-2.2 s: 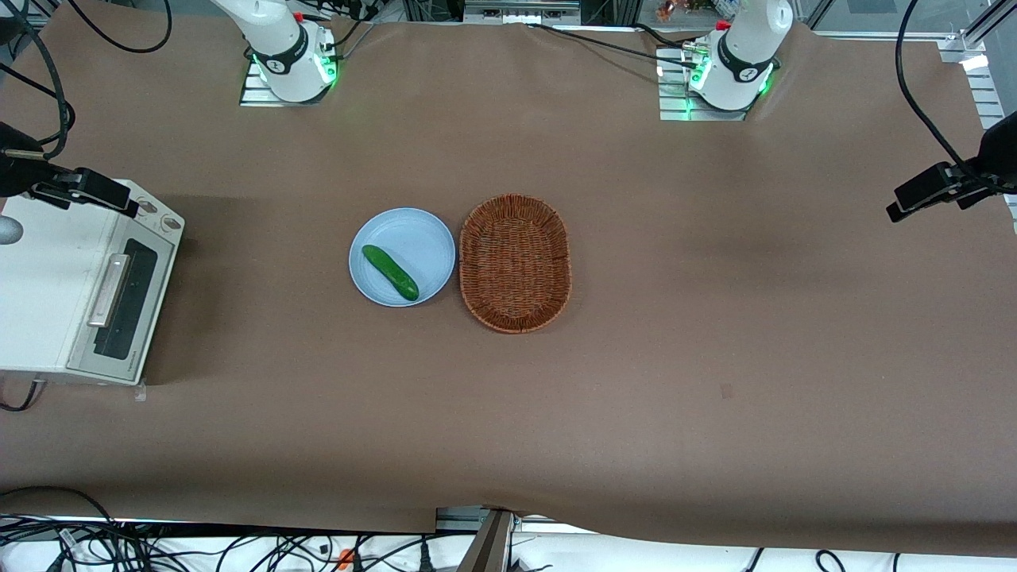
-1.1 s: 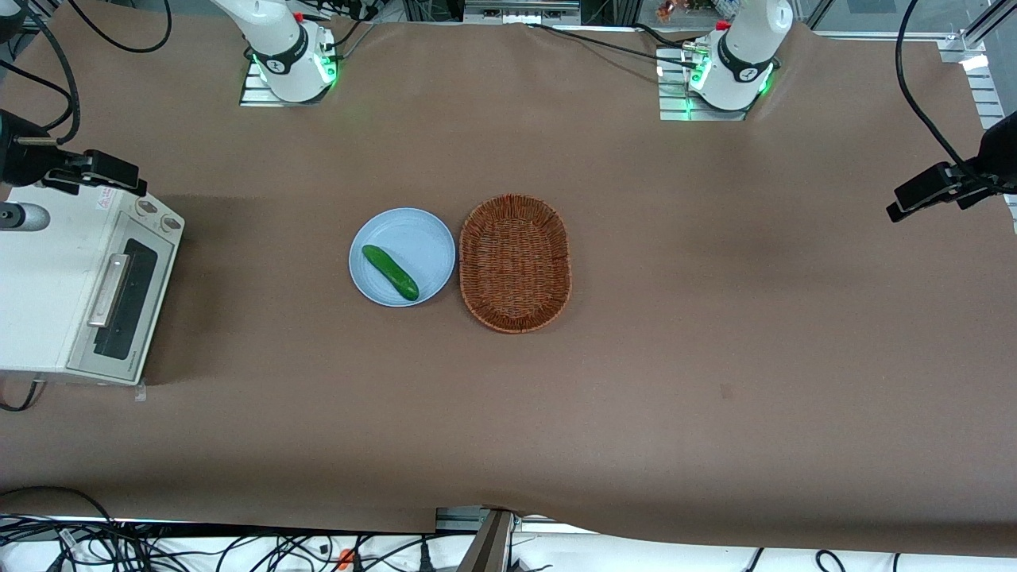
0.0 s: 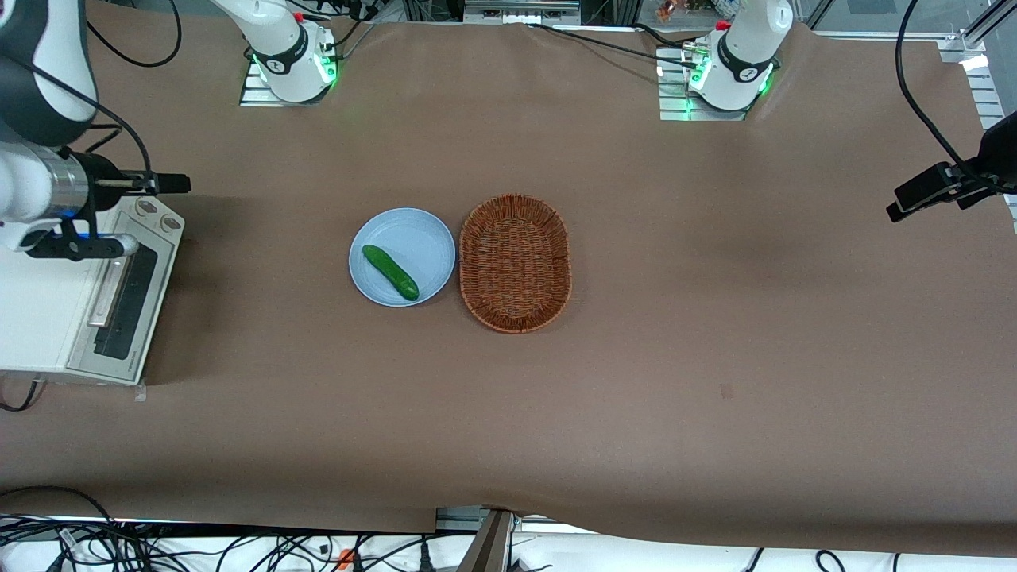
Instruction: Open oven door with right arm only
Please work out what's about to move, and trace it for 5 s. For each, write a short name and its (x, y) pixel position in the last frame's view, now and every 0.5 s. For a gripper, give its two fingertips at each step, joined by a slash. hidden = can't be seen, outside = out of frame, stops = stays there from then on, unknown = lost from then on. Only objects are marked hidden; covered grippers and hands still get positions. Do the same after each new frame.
gripper: (134, 184)/(187, 184) (165, 206)/(185, 205) (171, 212)/(172, 212) (156, 220)/(157, 220) (134, 239)/(134, 239) (112, 254)/(113, 254) (109, 266)/(109, 266) (108, 272)/(108, 271) (106, 273)/(107, 272) (109, 273)/(110, 273) (121, 275)/(121, 275)

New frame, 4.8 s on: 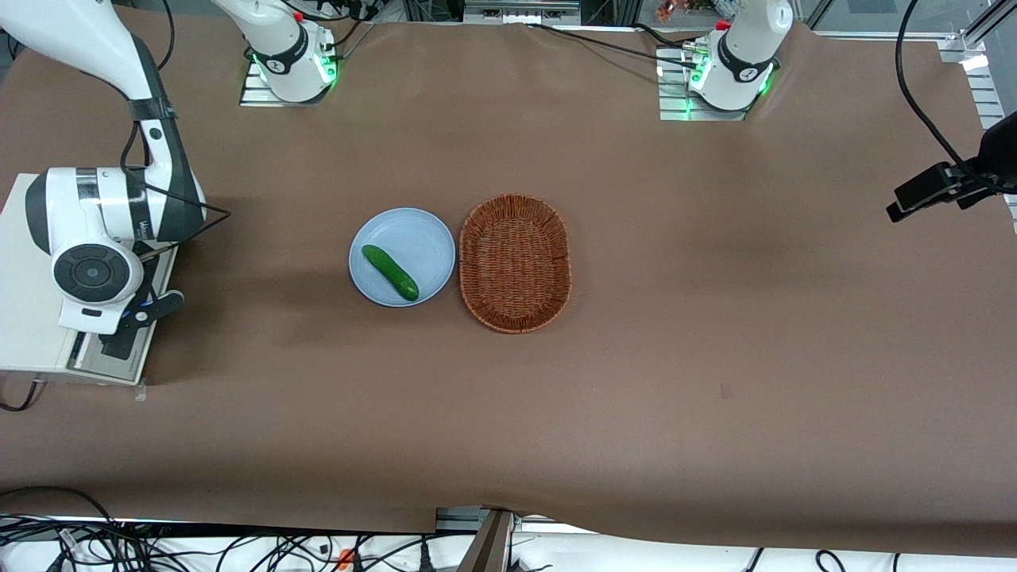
oven door with glass window: (125, 300) (133, 300) (150, 302) (166, 304) (178, 307) (184, 309) (187, 311) stops
gripper: (118, 274)/(118, 274) (132, 277)/(132, 277) (176, 286)/(176, 286) (210, 296)/(210, 296) (227, 301)/(227, 301) (233, 303)/(233, 303) (239, 298)/(240, 298) (258, 294)/(258, 294) (238, 304)/(251, 302) (186, 301)/(233, 293) (136, 280)/(191, 271)

